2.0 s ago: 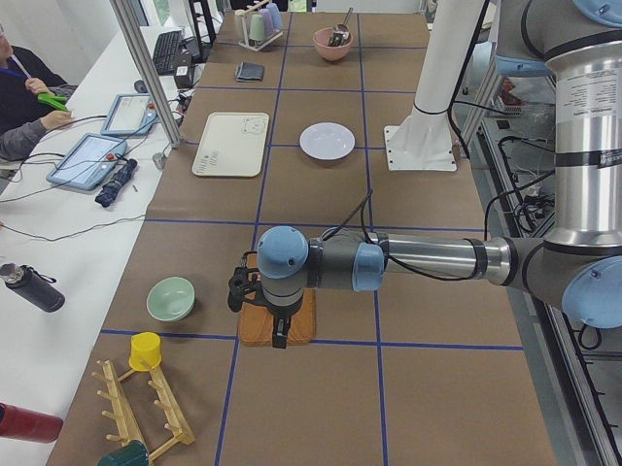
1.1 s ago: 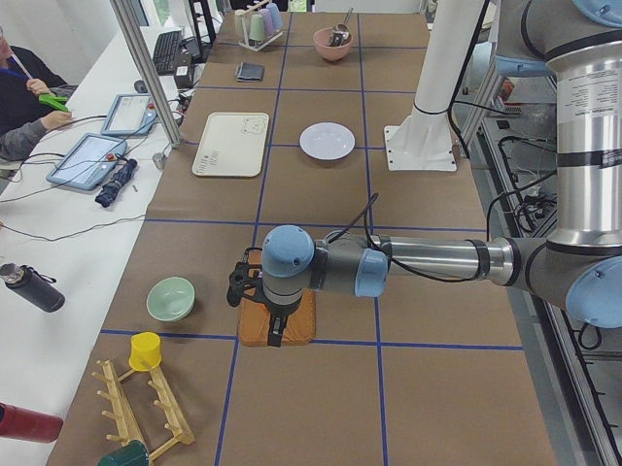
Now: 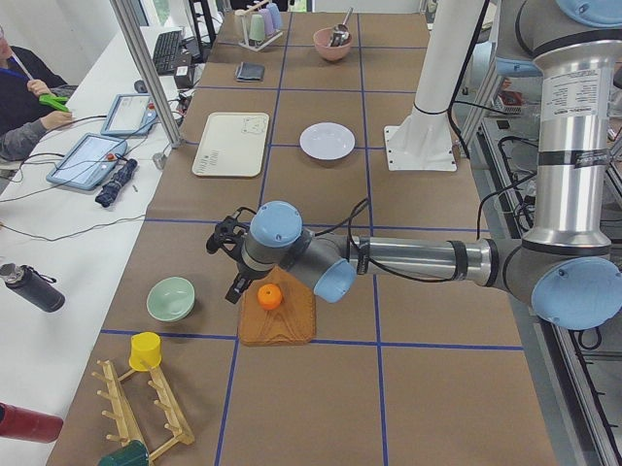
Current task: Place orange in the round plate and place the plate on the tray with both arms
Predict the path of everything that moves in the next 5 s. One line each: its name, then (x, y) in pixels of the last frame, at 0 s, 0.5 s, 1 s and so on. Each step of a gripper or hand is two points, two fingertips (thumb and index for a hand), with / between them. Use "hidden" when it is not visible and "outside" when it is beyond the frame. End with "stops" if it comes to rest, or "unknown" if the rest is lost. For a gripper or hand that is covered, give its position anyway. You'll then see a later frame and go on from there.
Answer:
orange: (270, 297) (270, 297) (270, 297) (270, 294) (270, 276) (269, 257) (281, 207) (294, 152) (310, 140) (325, 133) (325, 139)
robot's left gripper: (235, 297)/(255, 268) (249, 294)/(263, 266) (261, 300)/(272, 274) (265, 306)/(275, 281) (263, 306)/(273, 284) (262, 270)/(270, 251) (268, 205)/(272, 188) (293, 158)/(293, 145) (318, 139)/(316, 128) (326, 140)/(325, 130) (325, 147)/(323, 136)
robot's right gripper: (293, 10)/(288, 2) (288, 30)/(287, 22) (290, 40)/(290, 32) (290, 41)/(290, 33) (290, 42)/(291, 34) (291, 44)/(290, 36) (289, 52)/(290, 46) (285, 63)/(289, 58) (284, 77)/(290, 73) (285, 81)/(291, 77) (286, 82)/(291, 77)

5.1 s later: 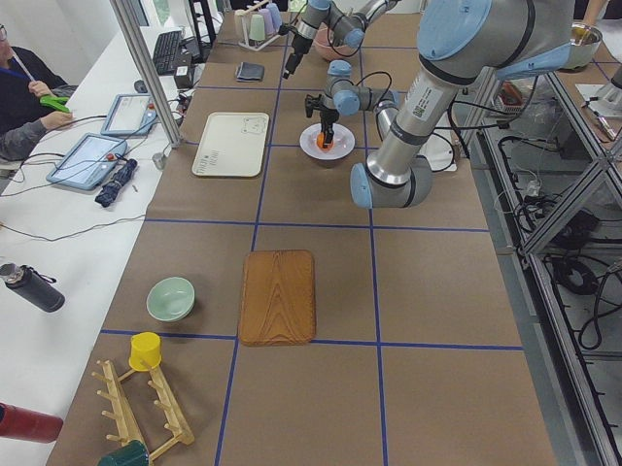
robot's left gripper: (325, 148)/(323, 138) (326, 149)/(324, 135) (325, 141)/(323, 126) (301, 157)/(302, 141) (258, 202)/(268, 185) (228, 275)/(244, 251) (241, 335)/(251, 301) (248, 346)/(258, 311) (253, 350)/(261, 314) (257, 356)/(264, 319) (258, 355)/(264, 317)
robot's right gripper: (286, 82)/(291, 78) (286, 82)/(292, 78) (286, 82)/(292, 78) (288, 85)/(298, 86) (297, 93)/(310, 98) (310, 102)/(322, 108) (331, 114)/(341, 118) (344, 124)/(352, 127) (345, 130)/(351, 132) (341, 131)/(346, 134) (337, 133)/(342, 135)

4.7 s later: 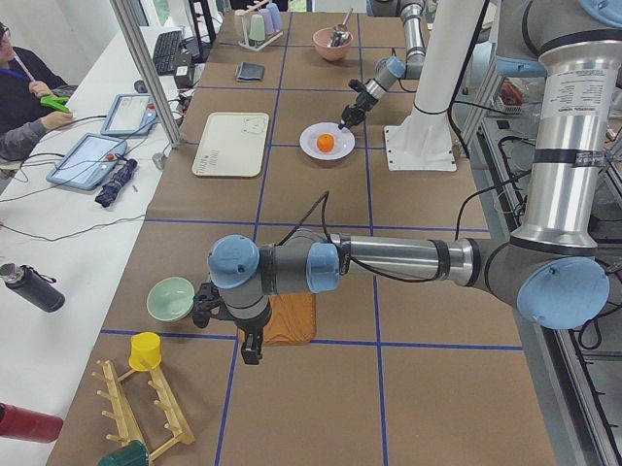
orange: (326, 143) (322, 142) (316, 140) (308, 133) (300, 126) (272, 120) (243, 124) (220, 130) (221, 134) stops
white round plate: (328, 141) (325, 141) (322, 138) (315, 131) (307, 123) (281, 117) (251, 122) (227, 128) (228, 134) (228, 139) (228, 140)
green-handled reacher tool: (36, 83) (33, 71) (33, 61) (40, 56) (47, 50) (74, 51) (78, 52) (79, 54) (80, 55) (82, 56) (84, 59)
hand on the left: (48, 89)/(53, 95) (46, 83)/(52, 91) (45, 76)/(50, 86) (45, 69)/(48, 80) (44, 62)/(46, 75) (43, 63)/(49, 69) (40, 65)/(40, 65) (37, 66)/(32, 63) (39, 67)/(34, 64) stops
hand on the right: (70, 114)/(75, 118) (67, 110)/(72, 114) (62, 106)/(69, 109) (57, 99)/(64, 101) (52, 92)/(61, 93) (65, 89)/(73, 92) stops
robot's left gripper: (258, 356)/(264, 318) (258, 355)/(264, 317) (258, 354)/(264, 317) (265, 350)/(269, 312) (285, 340)/(286, 303) (294, 347)/(294, 310) stops
robot's right gripper: (339, 131)/(344, 134) (336, 134)/(341, 136) (335, 135)/(337, 136) (330, 125)/(330, 126) (322, 113)/(322, 114) (298, 107)/(299, 108) (262, 121)/(262, 122) (244, 123)/(244, 124) (245, 131)/(246, 132) (254, 130)/(262, 135) (254, 116)/(266, 111)

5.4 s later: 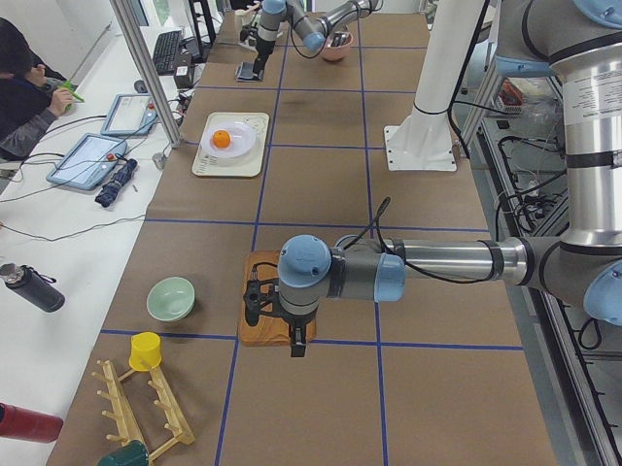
green-handled reacher tool: (86, 62) (88, 65) (88, 66) (88, 66) (90, 65) (92, 64) (94, 64) (95, 63) (94, 64) (97, 68) (100, 70)
hand on the left: (43, 70)/(38, 66) (43, 70)/(38, 66) (42, 67)/(36, 65) (40, 63)/(33, 64) (43, 61)/(37, 61) (47, 59)/(42, 57) (54, 58)/(50, 55) (59, 58)/(55, 55) stops
hand on the right: (65, 89)/(73, 93) (66, 89)/(74, 93) (66, 89)/(74, 93) (67, 88)/(75, 92) (70, 89)/(77, 93) (73, 91)/(80, 95) (77, 92)/(84, 96) (78, 91)/(85, 95) (76, 89)/(83, 93) (76, 87)/(83, 91) (70, 87)/(77, 90)
robot's right gripper: (257, 82)/(262, 73) (266, 30)/(266, 20) (289, 3)/outside (307, 5)/outside (307, 7)/outside stops

